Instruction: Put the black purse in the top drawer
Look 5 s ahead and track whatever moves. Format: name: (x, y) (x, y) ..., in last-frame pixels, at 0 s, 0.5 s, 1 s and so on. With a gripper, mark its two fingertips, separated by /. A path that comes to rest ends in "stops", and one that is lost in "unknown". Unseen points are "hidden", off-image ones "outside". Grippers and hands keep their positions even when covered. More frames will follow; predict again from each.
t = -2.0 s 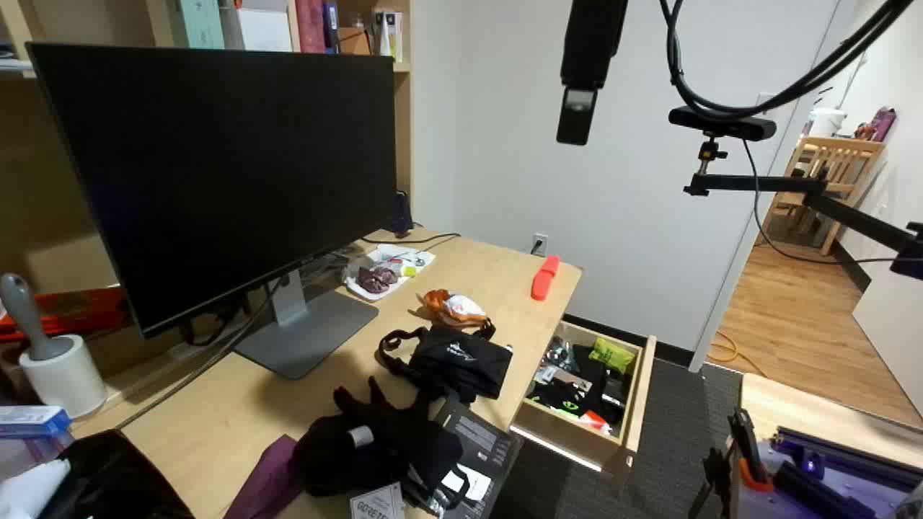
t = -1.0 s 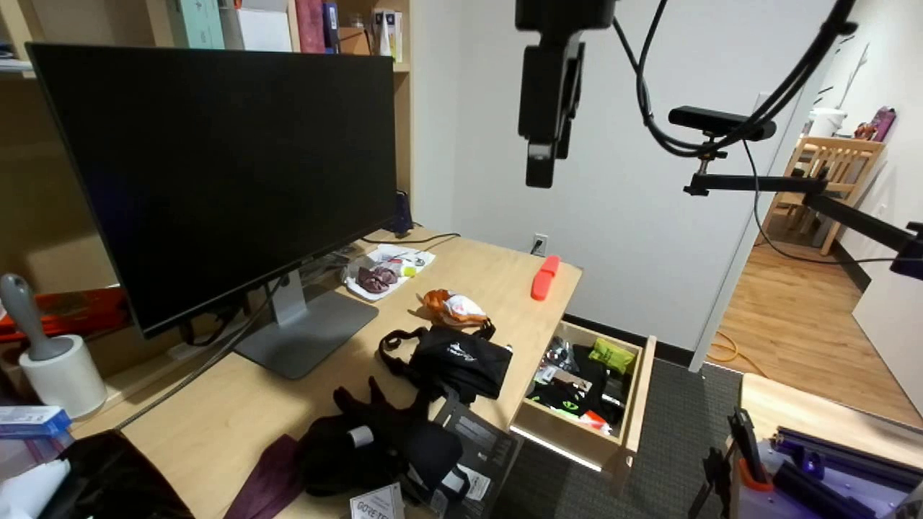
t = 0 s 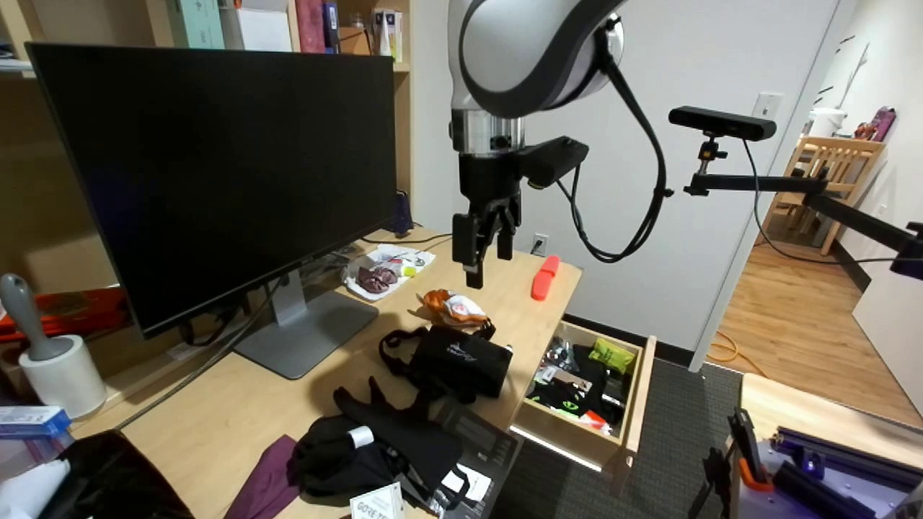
black purse: (461, 360) (461, 360) (461, 360) (461, 360) (461, 360) (461, 360) (461, 366) (461, 374) stops
gripper: (505, 259)/(476, 285) (503, 262)/(475, 288) (478, 270)/(451, 296) (465, 300)/(440, 328) (457, 317)/(432, 344) (453, 329)/(427, 355) (448, 337)/(423, 364) (449, 343)/(429, 365) (447, 350)/(439, 358) (450, 346)/(445, 352) (477, 337)/(457, 355)

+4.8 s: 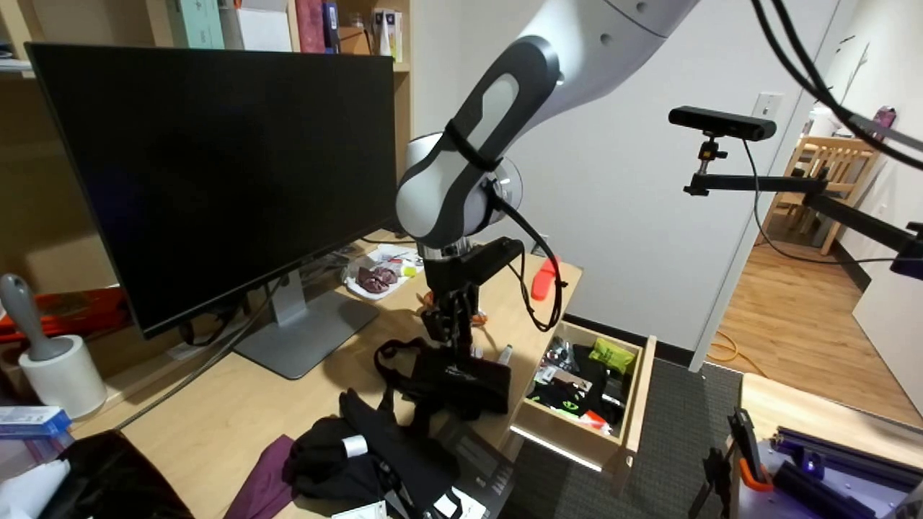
gripper: (466, 342)/(452, 355) (489, 330)/(462, 352) (498, 339)/(471, 362) (494, 339)/(468, 363) (493, 344)/(471, 365) (494, 345)/(473, 366) (492, 348)/(476, 367) (480, 352)/(469, 371) (475, 354)/(468, 372) (474, 361)/(469, 376) (474, 371)/(472, 377)

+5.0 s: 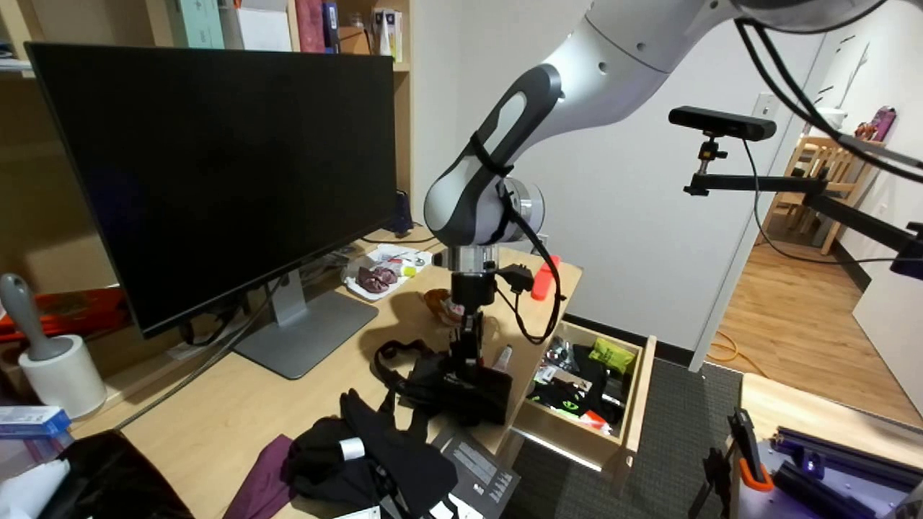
black purse: (461, 386) (464, 385) (458, 381) (453, 377) (460, 367) (466, 362) (465, 360) (443, 351) (429, 344) stops
gripper: (474, 371)/(472, 377) (476, 372)/(476, 373) (469, 368)/(468, 369) (461, 364)/(460, 365) (471, 360)/(470, 361) (479, 352)/(478, 353) (479, 352)/(478, 353) (441, 316)/(439, 318) (417, 220)/(416, 221) (445, 176)/(443, 177) (467, 185)/(455, 191)

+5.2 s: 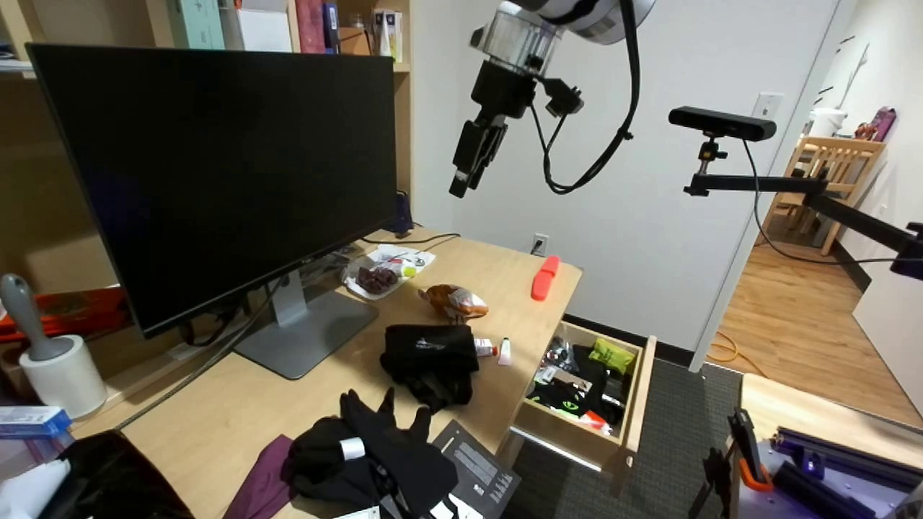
black purse: (430, 347) (430, 347) (430, 347) (430, 347) (430, 347) (430, 347) (430, 347) (429, 347) (427, 344) (426, 342) (449, 309)
gripper: (469, 187)/(456, 194) (484, 221)/(468, 240) (473, 255)/(466, 282) (467, 285)/(462, 314) (467, 286)/(463, 315) (451, 312)/(452, 344) (424, 326)/(426, 361) (413, 333)/(415, 366) (409, 342)/(410, 359) (411, 349)/(411, 351) (402, 316)/(402, 319)

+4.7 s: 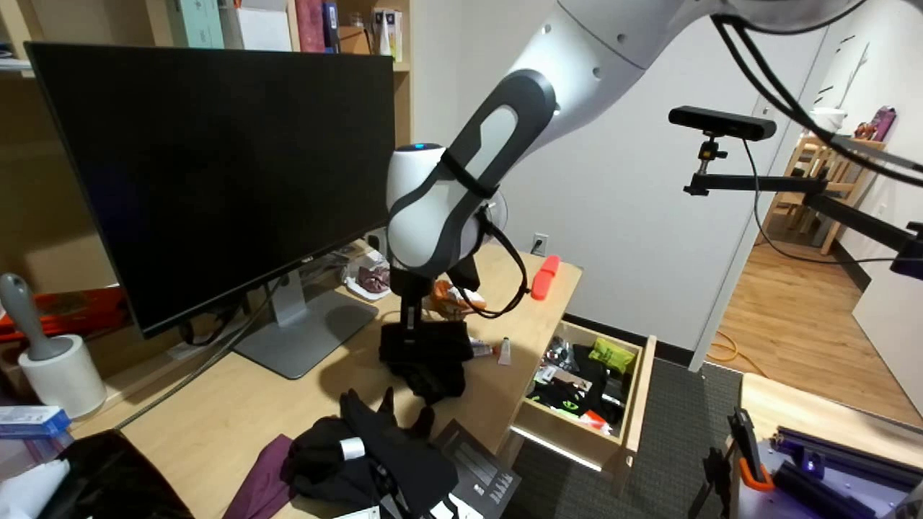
black purse: (425, 342) (461, 293) (498, 244) (518, 250) (539, 257) (557, 264) (599, 289) (608, 323) (607, 333) (604, 345) (600, 368)
gripper: (410, 346)/(410, 349) (405, 291)/(405, 293) (480, 240)/(479, 242) (538, 251)/(537, 252) (540, 256)/(540, 258) (542, 256)/(541, 258) (585, 280)/(585, 282) (601, 317)/(601, 319) (596, 328)/(596, 330) (593, 334)/(593, 336) (590, 361)/(590, 363)

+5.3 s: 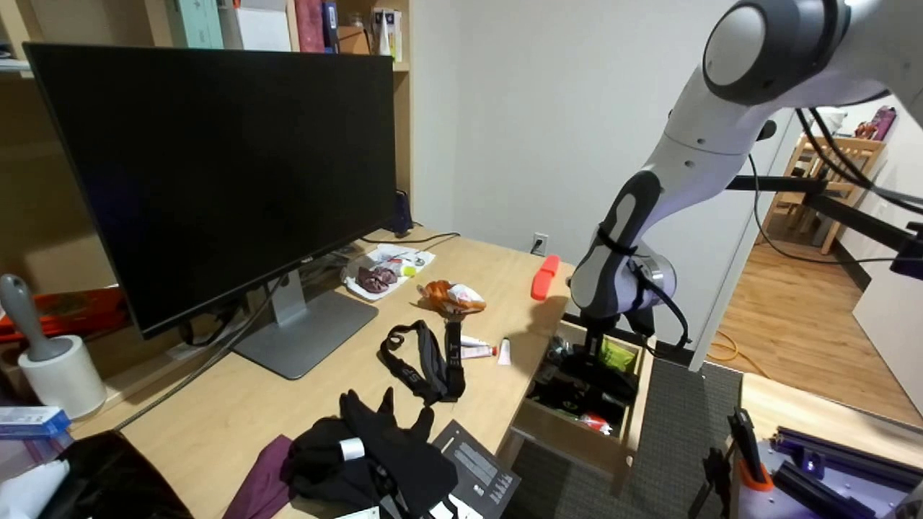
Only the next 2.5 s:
gripper: (589, 368)/(588, 370) (591, 375)/(590, 377) (591, 370)/(590, 381) (593, 350)/(593, 372) (603, 333)/(608, 356) (608, 327)/(618, 352)

